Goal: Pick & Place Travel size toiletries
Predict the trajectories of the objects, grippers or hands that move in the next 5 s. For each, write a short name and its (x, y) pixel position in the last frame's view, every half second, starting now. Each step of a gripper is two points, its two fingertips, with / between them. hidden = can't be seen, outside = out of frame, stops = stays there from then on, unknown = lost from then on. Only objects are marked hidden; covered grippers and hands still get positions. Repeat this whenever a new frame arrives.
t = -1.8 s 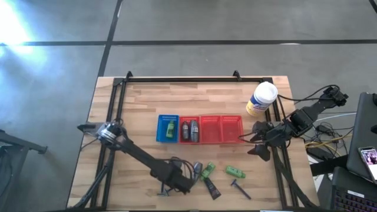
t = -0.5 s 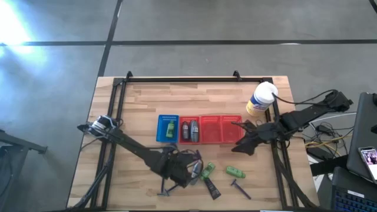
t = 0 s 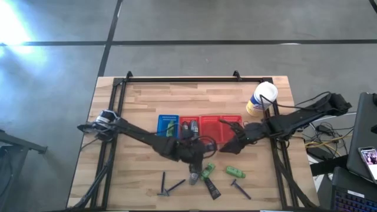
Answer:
black tube: (207, 148) (210, 146) (209, 146) (208, 142) (219, 128) (231, 121) (234, 125) (232, 132) stops
robot's left gripper: (201, 147)/(202, 152) (202, 144)/(203, 150) (202, 144)/(203, 149) (200, 142)/(202, 149) (179, 137)/(184, 145) (176, 138)/(180, 145) (176, 139)/(180, 146) (184, 153)/(185, 162) (208, 159)/(208, 168) (205, 159)/(209, 166) (187, 156)/(189, 164)
robot's right gripper: (219, 151)/(223, 147) (212, 149)/(216, 147) (213, 146)/(214, 145) (213, 143)/(213, 143) (221, 126)/(221, 126) (239, 126)/(239, 126) (239, 127)/(239, 127) (236, 139)/(243, 133) (240, 147)/(248, 136) (245, 151)/(251, 139) (246, 175)/(246, 160)

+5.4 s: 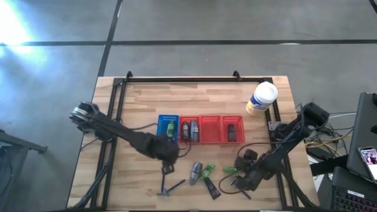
green bottle: (233, 170) (223, 162) (220, 162) (216, 163) (213, 162) (206, 157) (199, 151) (190, 143) (174, 131) (161, 127) (164, 129)
robot's left gripper: (173, 152)/(174, 160) (160, 144)/(162, 151) (159, 143)/(161, 150) (159, 141)/(161, 149) (171, 142)/(170, 151) (190, 141)/(187, 148) (197, 142)/(195, 149) (194, 139)/(193, 142) (165, 126)/(167, 128) (159, 130)/(162, 131) (160, 136)/(168, 142)
robot's right gripper: (236, 177)/(240, 164) (229, 171)/(231, 161) (226, 169)/(227, 155) (224, 166)/(225, 156) (219, 162)/(219, 158) (205, 155)/(205, 151) (198, 153)/(199, 149) (197, 150)/(198, 144) (204, 128)/(211, 118) (206, 122)/(215, 111) (216, 141)/(219, 128)

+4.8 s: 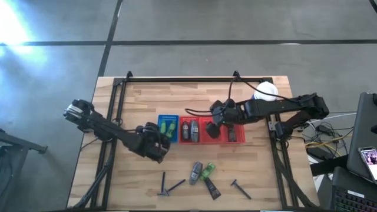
green bottle: (207, 171) (207, 171) (207, 171) (203, 167) (194, 154) (189, 148) (188, 147) (184, 143) (173, 134) (164, 130) (167, 131)
robot's left gripper: (159, 129)/(166, 132) (168, 150)/(169, 161) (166, 153)/(168, 164) (164, 152)/(165, 163) (181, 149)/(178, 157) (190, 140)/(188, 149) (191, 141)/(189, 150) (189, 143)/(188, 146) (171, 127)/(174, 131) (163, 130)/(167, 131) (163, 130)/(171, 134)
robot's right gripper: (207, 124)/(215, 114) (223, 163)/(219, 150) (214, 174)/(208, 163) (214, 170)/(211, 165) (200, 155)/(199, 150) (196, 153)/(195, 147) (195, 151)/(194, 146) (193, 152)/(192, 146) (199, 133)/(202, 121) (204, 124)/(212, 113) (207, 129)/(214, 117)

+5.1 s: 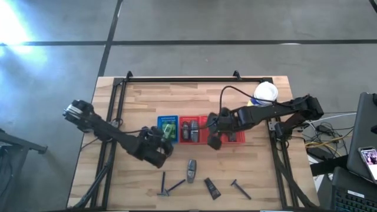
dark blue razor: (241, 189) (241, 189) (241, 189) hidden hidden hidden hidden (209, 132) stops
dark blue razor: (163, 184) (163, 184) (163, 184) (163, 184) (163, 184) (163, 184) (163, 184) (163, 184) hidden hidden (178, 161)
robot's left gripper: (164, 132)/(172, 138) (168, 156)/(167, 168) (166, 155)/(166, 167) (166, 155)/(165, 167) (166, 155)/(165, 167) (166, 156)/(165, 168) (158, 160)/(161, 170) (158, 175)/(166, 179) (161, 186)/(170, 191) (159, 179)/(160, 180) (177, 160)/(177, 161)
robot's right gripper: (208, 136)/(214, 124) (229, 168)/(233, 157) (242, 193)/(248, 181) (242, 195)/(247, 186) (238, 179)/(238, 178) (215, 134)/(216, 134) (210, 127)/(214, 126) (217, 131)/(227, 124) (219, 134)/(228, 125) (221, 141)/(227, 132) (207, 148)/(209, 142)

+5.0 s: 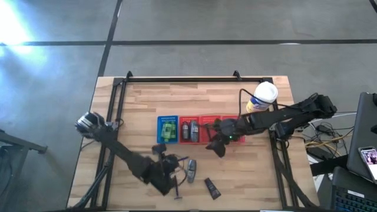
dark blue razor: (178, 161) (183, 144) (186, 135) (187, 134) hidden (214, 129) (213, 131) (213, 131) (199, 134) (185, 138) (175, 140)
dark blue razor: (177, 188) (177, 188) (177, 188) (177, 188) (177, 188) (177, 188) (177, 188) hidden hidden hidden (175, 140)
robot's left gripper: (177, 160)/(177, 161) (184, 141)/(184, 142) (188, 134)/(188, 135) (188, 132)/(189, 133) (180, 123)/(185, 131) (167, 156)/(176, 160) (172, 175)/(183, 179) (172, 191)/(180, 194) (172, 176)/(173, 177) (182, 152)/(183, 152) (175, 137)/(176, 138)
robot's right gripper: (207, 148)/(209, 142) (193, 135)/(196, 125) (184, 131)/(187, 121) (186, 126)/(186, 124) (205, 120)/(205, 120) (213, 127)/(216, 126) (215, 126)/(222, 121) (221, 128)/(229, 121) (216, 139)/(220, 133) (200, 140)/(202, 134) (178, 138)/(180, 130)

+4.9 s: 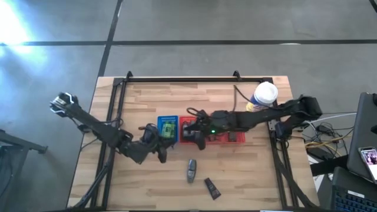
dark blue razor: (174, 140) (179, 138) (184, 138) hidden (211, 132) stops
dark blue razor: (174, 140) (179, 138) (184, 138) hidden (211, 132) stops
gray roll-on deodorant: (191, 171) (191, 171) (191, 171) (191, 171) (191, 171) (191, 171) hidden hidden hidden (186, 128) (186, 128)
robot's left gripper: (174, 139)/(175, 139) (176, 138)/(176, 138) (184, 140)/(185, 141) (183, 138)/(191, 144) (186, 154)/(195, 160) (183, 167)/(194, 173) (187, 164)/(198, 168) (187, 160)/(194, 163) (181, 121)/(189, 123) (185, 123)/(198, 128) (181, 147)/(189, 161)
robot's right gripper: (182, 137)/(184, 130) (172, 135)/(174, 128) (180, 131)/(180, 130) (206, 123)/(206, 122) (210, 129)/(214, 127) (217, 131)/(225, 126) (220, 137)/(228, 129) (221, 138)/(229, 130) (223, 135)/(230, 129) (224, 162)/(230, 152) (209, 182)/(217, 174)

